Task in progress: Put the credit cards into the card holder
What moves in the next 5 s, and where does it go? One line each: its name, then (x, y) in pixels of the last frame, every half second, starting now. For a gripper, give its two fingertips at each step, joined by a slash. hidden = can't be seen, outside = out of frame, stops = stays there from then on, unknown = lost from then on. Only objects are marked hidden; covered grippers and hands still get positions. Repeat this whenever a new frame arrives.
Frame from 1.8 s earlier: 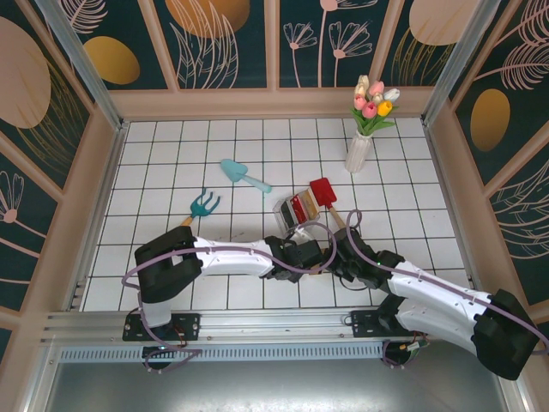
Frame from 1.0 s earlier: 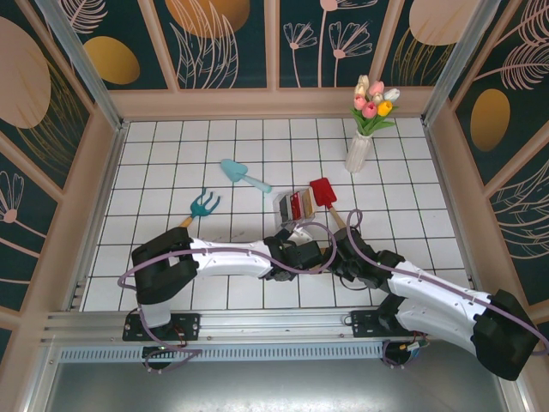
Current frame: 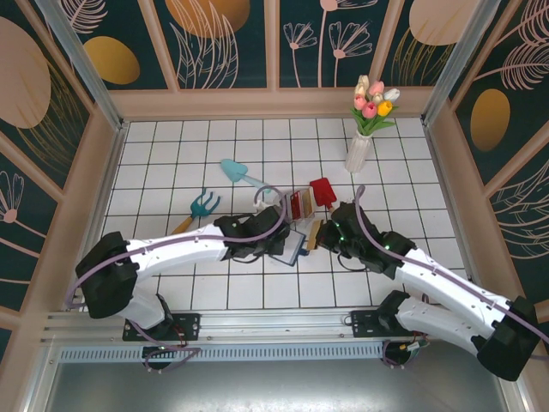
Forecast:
blue card holder wallet: (287, 246) (280, 250) (274, 253) (271, 253) (269, 253) (270, 253) (279, 255) (280, 255) (282, 256) (284, 256) (290, 257)
gold credit card: (315, 235) (297, 245) (281, 253) (278, 254) (279, 254) (281, 252) (294, 244) (298, 249) (300, 251) (295, 248) (289, 248)
robot's left gripper: (276, 240)/(277, 240) (270, 252)/(270, 252) (259, 252)/(260, 252) (247, 258)/(253, 255) (244, 256)/(252, 253) (246, 251)/(248, 251) (259, 251)/(259, 251) (260, 254)/(261, 254) (260, 255)/(260, 254) (262, 256)/(262, 256) (270, 257)/(271, 257)
robot's right gripper: (320, 233)/(321, 234) (297, 242)/(298, 243) (285, 249)/(285, 249) (280, 249)/(280, 249) (282, 249)/(282, 249) (283, 249)/(283, 249) (298, 239)/(299, 240) (306, 247)/(306, 247) (304, 249)/(305, 249) (298, 244)/(299, 244) (293, 245)/(294, 245)

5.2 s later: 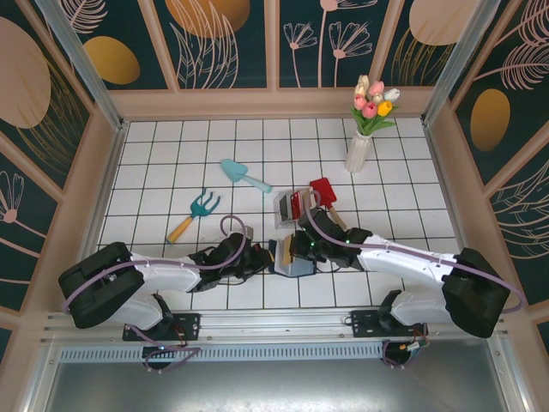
gold credit card: (287, 250) (289, 258) (290, 259) (292, 258) (306, 247) (315, 252) (311, 255) (314, 252) (312, 252) (310, 251) (293, 249)
robot's right gripper: (293, 247)/(293, 247) (296, 255)/(296, 255) (296, 255)/(297, 255) (297, 254)/(298, 254) (311, 245)/(311, 245) (321, 248)/(322, 248) (316, 250)/(316, 251) (320, 249)/(320, 249) (321, 250)/(321, 250) (314, 247)/(314, 247) (298, 246)/(298, 246)

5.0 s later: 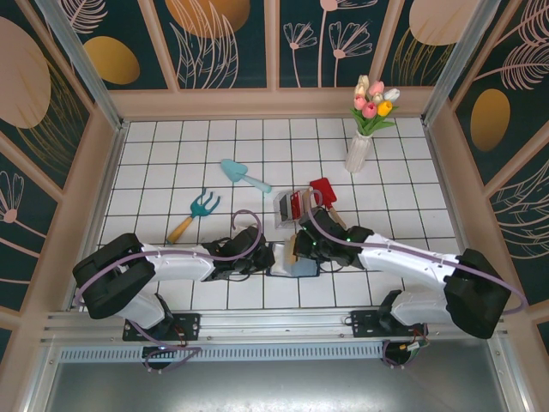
gold credit card: (293, 249) (293, 256) (296, 252) (293, 254) (290, 255) (297, 256) (293, 257) (288, 257) (284, 256) stops
robot's right gripper: (298, 246)/(298, 246) (299, 253)/(299, 253) (301, 249)/(302, 249) (301, 255)/(302, 255) (297, 254)/(297, 254) (303, 254)/(303, 254) (298, 255)/(298, 256) (290, 256)/(291, 256) (295, 256)/(300, 257) (288, 257)/(289, 257) (297, 249)/(300, 250)

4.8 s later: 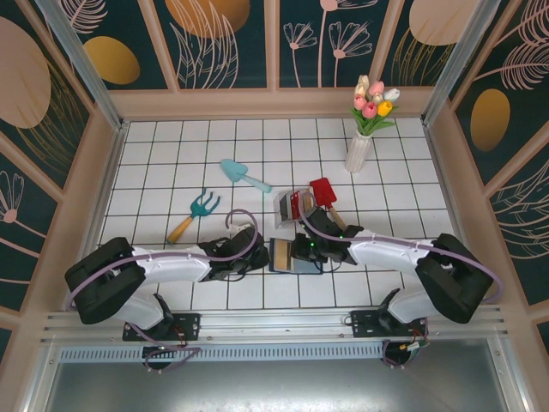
clear plastic card rack: (294, 208) (294, 208) (294, 208) (294, 208) (294, 208) (294, 208) (295, 208) (297, 209) (300, 209) (306, 207) (307, 207)
black credit card: (284, 209) (284, 209) (284, 209) (284, 209) (284, 209) (284, 209) (286, 210) (289, 212) (290, 212) (296, 210) (300, 207)
robot's left gripper: (258, 257)/(265, 256) (283, 243)/(289, 242) (282, 255)/(285, 254) (273, 239)/(282, 237) (247, 224)/(260, 216) (250, 214)/(261, 205) (249, 215)/(260, 206) (249, 216)/(260, 207) (249, 216)/(260, 207) (249, 213)/(260, 204) (261, 204)/(271, 195)
robot's right gripper: (294, 251)/(296, 252) (300, 251)/(303, 252) (313, 253)/(315, 254) (301, 217)/(308, 218) (297, 205)/(305, 205) (281, 201)/(289, 201) (285, 208)/(294, 206) (290, 204)/(297, 202) (292, 203)/(295, 203) (296, 200)/(297, 200) (311, 193)/(312, 194)

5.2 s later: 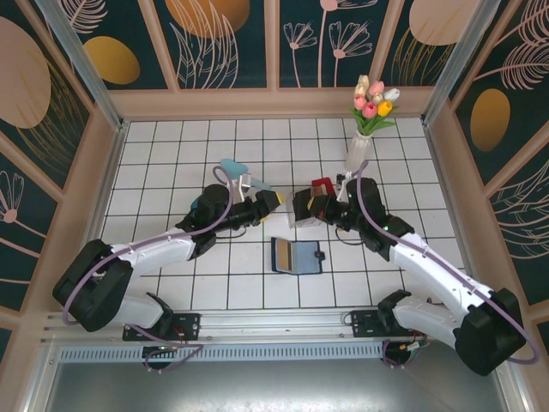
black credit card: (302, 205) (301, 205) (300, 205) (299, 215) (295, 237) (291, 250) (288, 250) (293, 251) (295, 257) (302, 255) (304, 254)
robot's left gripper: (274, 207)/(282, 199) (286, 211)/(291, 203) (290, 210)/(292, 205) (290, 211)/(290, 211) (289, 240)/(290, 239) (285, 248)/(285, 248) (282, 251)/(282, 251) (287, 253)/(288, 253) (286, 259)/(287, 259) (294, 256)/(294, 256) (297, 255)/(299, 255)
robot's right gripper: (310, 204)/(311, 204) (311, 206)/(311, 206) (309, 205)/(309, 205) (310, 212)/(313, 215) (313, 248)/(330, 252) (312, 254)/(330, 257) (315, 252)/(325, 253) stops

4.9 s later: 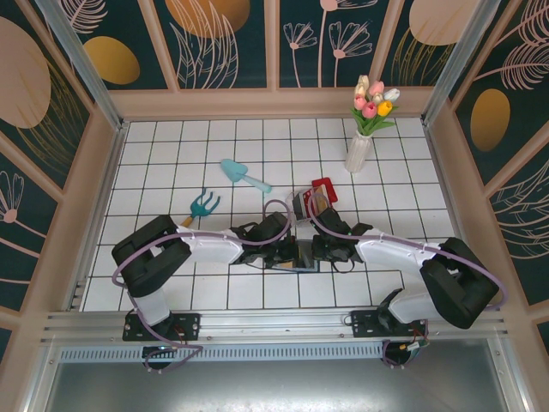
robot's left gripper: (296, 255)/(298, 255) (295, 255)/(304, 254) (281, 254)/(291, 253) (289, 242)/(294, 241) (269, 213)/(281, 209) (279, 205)/(291, 200) (282, 209)/(294, 204) stops
robot's right gripper: (319, 251)/(321, 252) (320, 251)/(322, 251) (322, 249)/(325, 249) (318, 240)/(326, 241) (326, 197)/(340, 200) (322, 190)/(338, 190) (320, 193)/(336, 192) (320, 195)/(337, 192) (322, 192)/(333, 190) (323, 190)/(327, 189) (322, 187)/(322, 187)

